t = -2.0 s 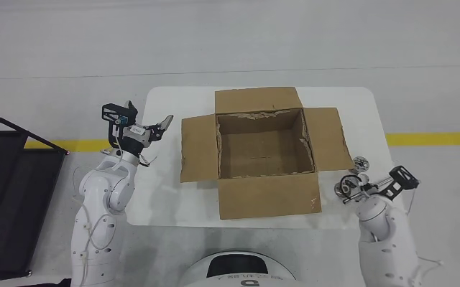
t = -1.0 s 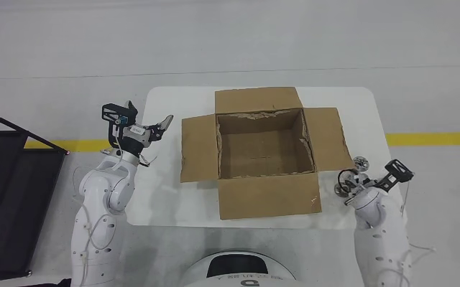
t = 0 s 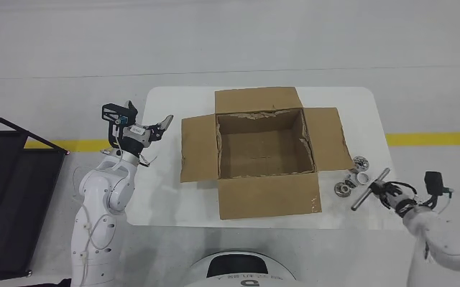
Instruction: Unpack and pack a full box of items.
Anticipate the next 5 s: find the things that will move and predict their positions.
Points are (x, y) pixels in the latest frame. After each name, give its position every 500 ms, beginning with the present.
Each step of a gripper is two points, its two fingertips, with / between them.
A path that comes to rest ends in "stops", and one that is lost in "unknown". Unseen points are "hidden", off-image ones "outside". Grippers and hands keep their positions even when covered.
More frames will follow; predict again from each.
long metal rod: (371, 189) (377, 193) (383, 186) (383, 170) (366, 161) (333, 155) (281, 143) (271, 141) (261, 137) stops
robot's right gripper: (377, 180)/(377, 181) (377, 182)/(377, 182) (379, 181)/(379, 182) (388, 157)/(388, 158) (368, 149)/(368, 150) (325, 143)/(325, 143) (282, 131)/(282, 132) (279, 130)/(279, 130) (268, 124)/(269, 125) (264, 121)/(271, 130) (297, 110)/(307, 141)

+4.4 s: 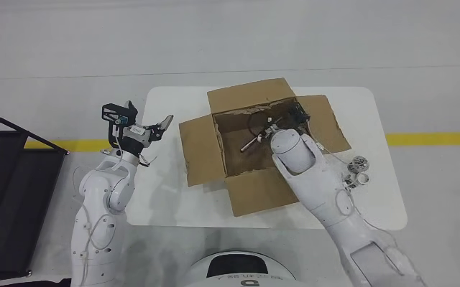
ribbed metal cylinder: (359, 165) (359, 165) (359, 165) (359, 165) (359, 165) (359, 165) (361, 165) (367, 152) (365, 149) (312, 144) (269, 141)
robot's right gripper: (267, 125)/(269, 128) (281, 108)/(294, 139) (347, 126)/(343, 156) (360, 134)/(361, 164) (365, 147)/(385, 181) (353, 146)/(374, 176) (361, 156)/(371, 169) (378, 138)/(379, 154) (372, 139)/(370, 154) (320, 131)/(318, 144) (268, 130)/(277, 142)

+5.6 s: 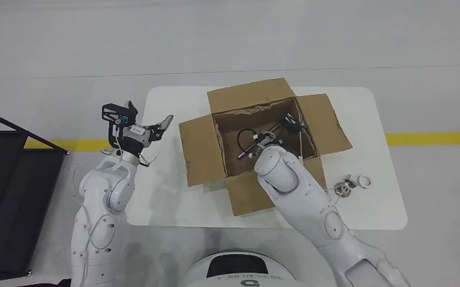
silver ring: (364, 182) (364, 182) hidden hidden (364, 182) (364, 182) (365, 179) (370, 168) (374, 157) (344, 149) (306, 143)
robot's right gripper: (262, 130)/(273, 141) (260, 119)/(286, 146) (345, 117)/(341, 154) (387, 130)/(371, 167) (380, 160)/(387, 197) (372, 174)/(382, 193) (370, 179)/(374, 187) (375, 178)/(375, 179) (381, 159)/(381, 160) (374, 158)/(374, 158) (328, 143)/(328, 144)

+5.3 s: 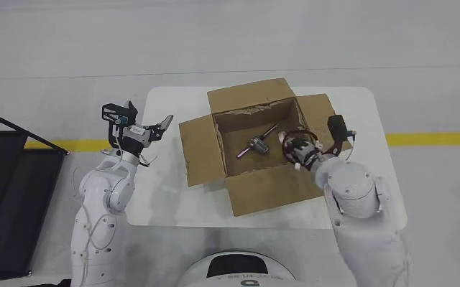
silver ring: (282, 138) (271, 136) (274, 138) stops
robot's right gripper: (288, 139)/(289, 140) (272, 135)/(272, 136) (273, 127)/(284, 141) (288, 125)/(302, 151) (357, 151)/(356, 172) (365, 154)/(363, 189) (346, 188)/(356, 203) (340, 180)/(349, 193) (345, 187)/(349, 193) (353, 189)/(356, 195) (346, 177)/(347, 182)

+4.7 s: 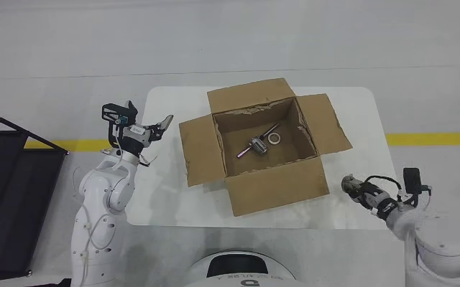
round metal flange: (348, 184) (341, 182) (309, 168) (273, 154) (265, 149) (273, 153) (279, 156) stops
robot's right gripper: (352, 180)/(354, 186) (345, 178)/(346, 183) (334, 166)/(333, 171) (265, 147)/(267, 152) (265, 140)/(268, 144) (279, 142)/(283, 146) (272, 135)/(289, 153) (294, 121)/(308, 153) (345, 135)/(345, 171) (359, 157)/(374, 195) (353, 167)/(365, 185)

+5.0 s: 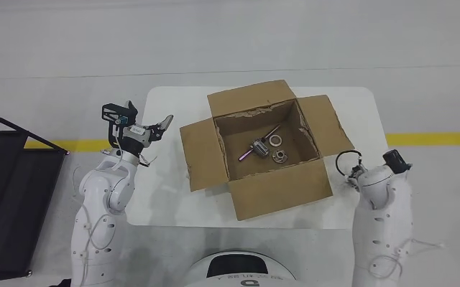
small metal fitting: (351, 182) (351, 182) (351, 178) (351, 178) (351, 178) (354, 175) (358, 168) (359, 156) (335, 151) (291, 153) (256, 154)
robot's right gripper: (353, 167)/(365, 185) (353, 173)/(360, 185) (371, 177)/(371, 177) (356, 166)/(365, 184) (353, 170)/(361, 183) (364, 176)/(364, 177) (371, 162)/(371, 162) (360, 153)/(360, 154) (313, 137)/(313, 138) (264, 146)/(264, 146) (263, 142)/(274, 155)

